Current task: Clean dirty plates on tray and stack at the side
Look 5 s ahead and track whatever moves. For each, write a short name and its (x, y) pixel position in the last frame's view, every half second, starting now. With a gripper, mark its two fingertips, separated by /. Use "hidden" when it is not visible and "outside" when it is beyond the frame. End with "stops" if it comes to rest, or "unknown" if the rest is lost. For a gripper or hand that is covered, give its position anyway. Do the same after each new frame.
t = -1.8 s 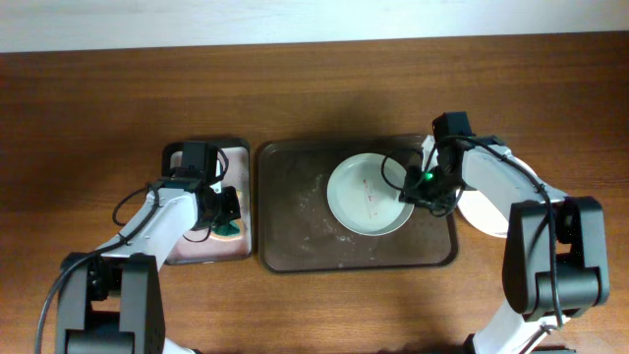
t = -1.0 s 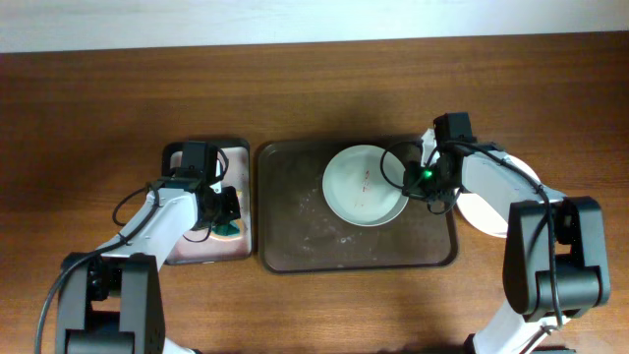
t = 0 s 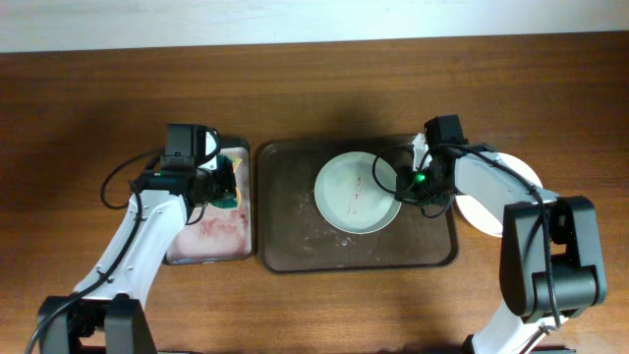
green and yellow sponge: (225, 183) (218, 212) (219, 213) (219, 211) (218, 209) (218, 208) (219, 203) (207, 183) (188, 163) stops
robot's left gripper: (222, 179)/(222, 179) (216, 211)/(219, 210) (200, 200)/(225, 195) (214, 195)/(214, 195) (199, 203)/(224, 198) (208, 209)/(225, 206) (218, 205)/(218, 205) (211, 183)/(211, 183) (185, 166)/(185, 166) (192, 165)/(192, 165) (192, 167)/(192, 167)

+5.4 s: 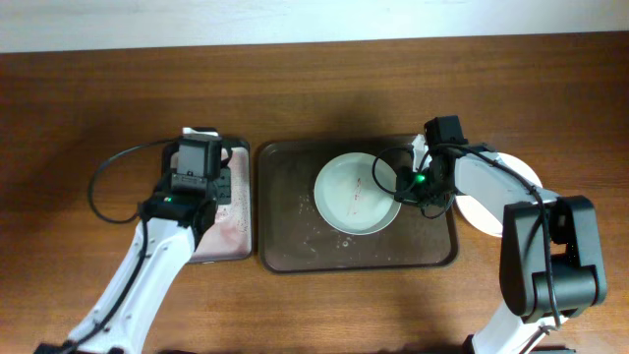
pale green plate: (358, 194) (358, 194) (358, 194) (354, 197) (335, 209) (331, 211) (331, 211) (330, 210) (333, 206) (349, 186) (364, 166)
green and yellow sponge: (197, 172) (236, 198) (238, 201) (245, 167) (298, 177) (337, 202) (325, 204) (292, 179) (236, 179) (234, 189) (232, 199)
robot's left gripper: (202, 171)/(202, 171) (236, 195)/(236, 195) (240, 198)/(240, 198) (235, 171)/(235, 171) (304, 180)/(304, 180) (339, 204)/(339, 204) (316, 207)/(316, 207) (289, 176)/(289, 176) (228, 177)/(228, 177) (224, 195)/(224, 195) (211, 207)/(238, 204)
robot's right gripper: (397, 199)/(397, 199) (397, 199)/(397, 199) (397, 199)/(397, 199) (396, 200)/(396, 200) (370, 211)/(370, 211) (370, 211)/(370, 211) (370, 212)/(370, 212) (366, 211)/(372, 212) (373, 213)/(373, 213) (422, 171)/(422, 170) (415, 154)/(415, 154)

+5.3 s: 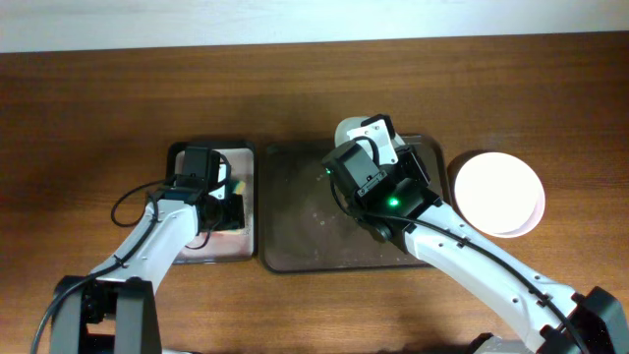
pale green plate: (374, 154) (375, 153) (375, 152) (375, 152) (375, 152) (375, 152) (378, 151) (405, 149) (445, 162) (483, 184) (499, 193)
robot's left gripper: (210, 215)/(238, 213) (216, 228)/(234, 226) (216, 230)/(229, 229) (200, 200)/(232, 197) (200, 186)/(237, 183) (221, 190)/(235, 189) (214, 192)/(243, 190) (202, 198)/(243, 195) stops
robot's right gripper: (409, 149)/(409, 149) (410, 148)/(410, 148) (410, 148)/(410, 148) (410, 148)/(410, 148) (410, 148)/(410, 148) (410, 148)/(410, 148) (410, 148)/(410, 148) (431, 140)/(431, 140) (525, 181)/(525, 181) (542, 196)/(553, 205) (453, 174)/(486, 187)

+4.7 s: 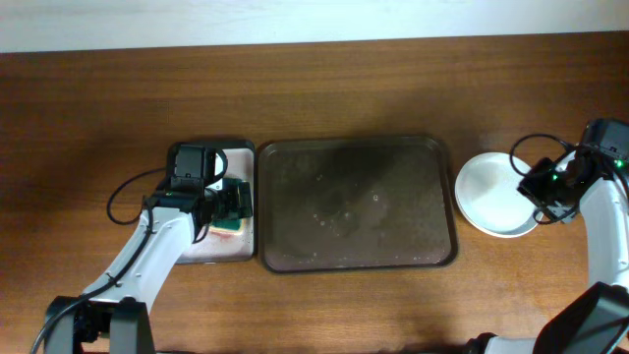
robot's left gripper: (201, 200)/(245, 197) (194, 194)/(241, 189) (182, 205)/(232, 200) (167, 228)/(222, 229) stops
robot's right gripper: (519, 186)/(534, 200) (429, 190)/(472, 197) (446, 194)/(497, 195) (458, 218)/(513, 217) (456, 216)/(511, 216) (466, 206)/(525, 202) (451, 208)/(508, 199) (446, 212)/(498, 208) stops

